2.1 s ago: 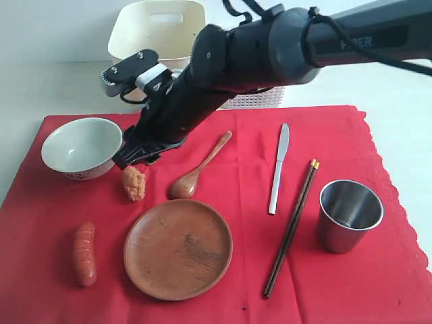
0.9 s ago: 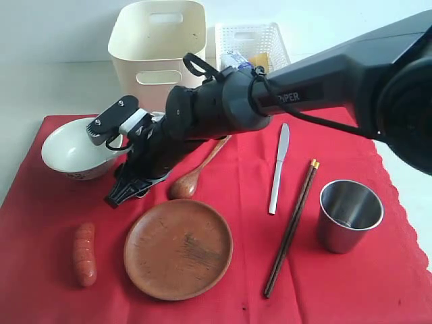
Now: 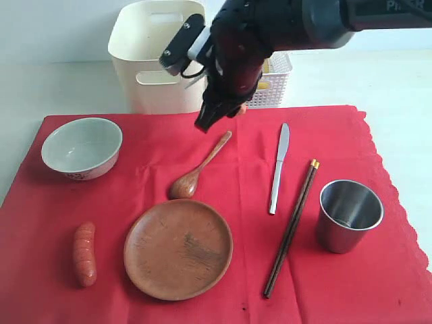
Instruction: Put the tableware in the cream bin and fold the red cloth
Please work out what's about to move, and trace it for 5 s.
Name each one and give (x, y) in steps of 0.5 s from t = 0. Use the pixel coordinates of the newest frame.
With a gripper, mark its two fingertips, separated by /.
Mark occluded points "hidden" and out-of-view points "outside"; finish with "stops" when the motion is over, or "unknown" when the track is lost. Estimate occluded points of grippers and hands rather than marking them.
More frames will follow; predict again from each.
fried chicken piece: (235, 107) hidden hidden (267, 72) (267, 72) (267, 72) hidden hidden hidden hidden (267, 72)
robot's right gripper: (216, 112)/(231, 92) (244, 32)/(264, 21) (244, 53)/(269, 44) (263, 50)/(298, 42) (294, 33)/(298, 31) (202, 68)/(202, 68) (185, 106)/(186, 106) (185, 153)/(196, 147) (132, 181)/(159, 168) (72, 227)/(99, 202) (63, 260)/(101, 220)

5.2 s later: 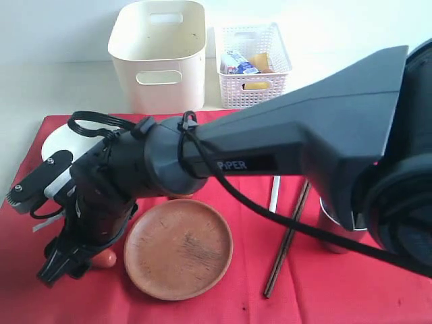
red sausage: (88, 256) (87, 234) (97, 208) (148, 161) (200, 115) (249, 81) (276, 59) (273, 45) (265, 43) (273, 67) (273, 67)
robot's right gripper: (68, 267)/(105, 226) (72, 248)/(90, 227) (66, 219)/(85, 196) (118, 154)/(137, 137) (183, 110)/(201, 98) (233, 89)/(250, 79) (263, 60)/(282, 53) (256, 44)/(274, 40) (254, 41)/(271, 38) (245, 44)/(278, 43) outside

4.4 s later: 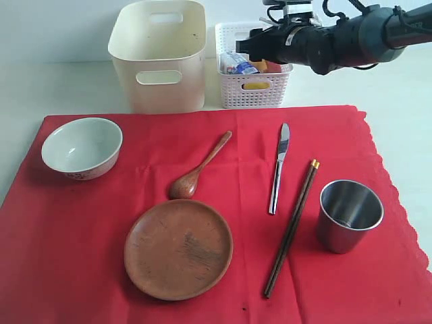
steel cup: (350, 216) (350, 216) (350, 216) (350, 216) (350, 216) (350, 216) (341, 216) (340, 217) (347, 204) (327, 145) (278, 58)
robot's right gripper: (248, 44)/(276, 43) (269, 10)/(301, 7) (324, 31)/(325, 31) (366, 104)/(366, 104) (342, 176)/(386, 166) (338, 192)/(377, 178) (346, 205)/(362, 198) (355, 206)/(359, 204) (365, 190)/(367, 189) (358, 158)/(360, 157) (292, 47)/(294, 47)

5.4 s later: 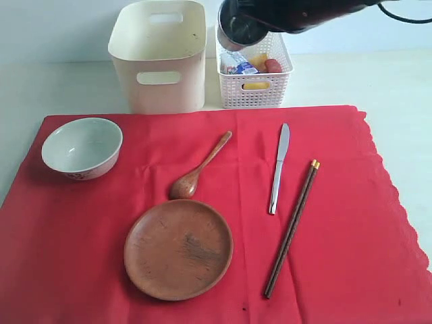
steel cup: (242, 24) (196, 17) (173, 40) (160, 67) (159, 73) (159, 67) (158, 64) (158, 70) (158, 73) (158, 73) hidden
robot's right gripper: (258, 21)/(260, 21) (214, 3)/(216, 3) (182, 32)/(183, 31) (169, 31)/(192, 26) outside outside (232, 63)/(232, 63) (215, 103)/(217, 103) (167, 121)/(192, 116) (121, 118)/(162, 108) (99, 134)/(136, 128)

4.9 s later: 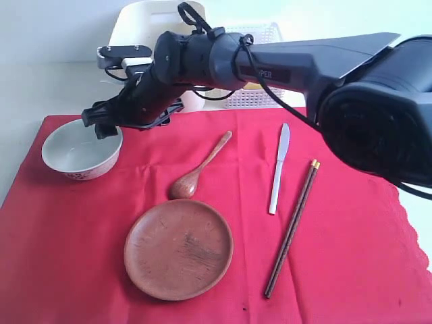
steel cup: hidden hidden hidden (158, 68) (158, 52) (162, 51) stops
white ceramic bowl: (82, 148) (85, 151) (115, 81) (144, 18) (162, 72) stops
robot's right gripper: (98, 133)/(138, 126) (116, 136)/(120, 135) (104, 97)/(107, 97) outside (170, 20)/(202, 30) outside (257, 29)/(257, 29) (266, 162)/(266, 161) (250, 169)/(250, 169) (230, 164)/(230, 163) (228, 172)/(229, 172)

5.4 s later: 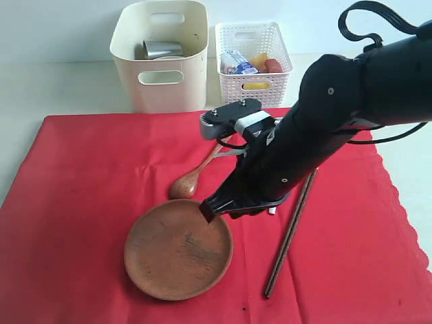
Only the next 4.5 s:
brown wooden plate: (178, 249) (178, 249) (178, 249) (171, 249) (169, 238) (164, 207) (162, 70) (156, 17) (160, 27) (162, 57)
robot's right gripper: (231, 213)/(232, 212) (206, 217)/(234, 205) (192, 224)/(219, 215) (200, 220)/(209, 217) (195, 195)/(199, 194) (192, 174)/(197, 173) (201, 51)/(205, 52) outside (192, 21)/(196, 22) (180, 16)/(207, 22)

